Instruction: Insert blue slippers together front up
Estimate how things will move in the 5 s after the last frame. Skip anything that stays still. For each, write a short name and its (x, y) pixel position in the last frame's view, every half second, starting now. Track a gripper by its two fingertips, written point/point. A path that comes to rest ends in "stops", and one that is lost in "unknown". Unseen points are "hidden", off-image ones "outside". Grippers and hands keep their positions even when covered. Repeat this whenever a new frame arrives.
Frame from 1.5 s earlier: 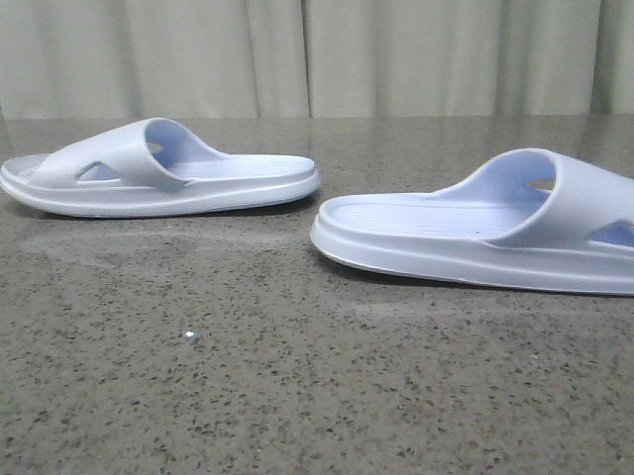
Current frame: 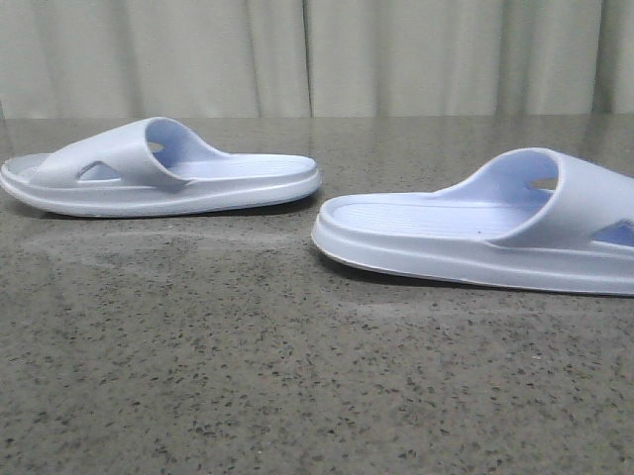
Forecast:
light blue slipper: (160, 174) (160, 174) (160, 174) (160, 174) (160, 174) (160, 174) (164, 174) (133, 150) (137, 118) (179, 118) (198, 143)
light blue slipper: (513, 230) (513, 230) (509, 228) (505, 227) (505, 227) (506, 225) (503, 223) (482, 168) (453, 76) (418, 72) (361, 115)
left gripper: outside outside outside outside outside (34, 131)/(8, 186) (50, 154)/(18, 190) outside (12, 93)/(0, 127) (40, 91)/(17, 123) (72, 91)/(41, 118)
right gripper: outside outside outside outside outside outside outside (630, 95)/(632, 125) (613, 46)/(632, 76) (569, 55)/(604, 79) (497, 109)/(533, 125)

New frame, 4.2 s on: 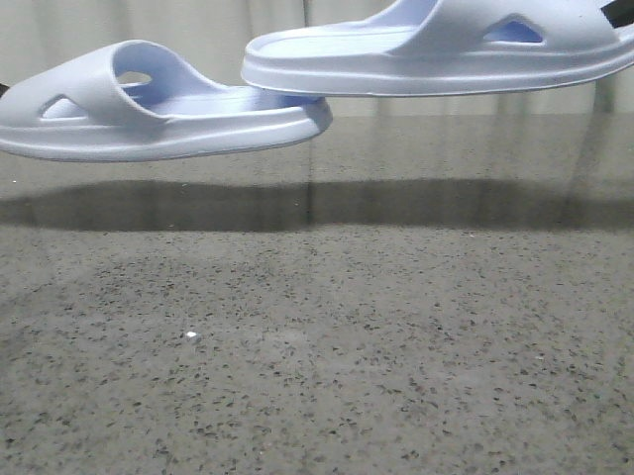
light blue slipper: (156, 109) (194, 124) (201, 156) (200, 165) (199, 174) (198, 182) stops
light blue slipper: (443, 42) (402, 92) (334, 131) (322, 134) (309, 138) (297, 142) stops
left gripper: (12, 93)/(0, 127) (59, 90)/(28, 121) (80, 91)/(50, 117) (72, 86)/(41, 122) (63, 80)/(33, 127) (54, 75)/(25, 132) outside outside outside outside outside
right gripper: (602, 14)/(632, 44) (547, 82)/(584, 103) (464, 127)/(499, 141) (483, 103)/(511, 124) (503, 79)/(524, 108) (522, 55)/(536, 92) outside outside outside outside outside

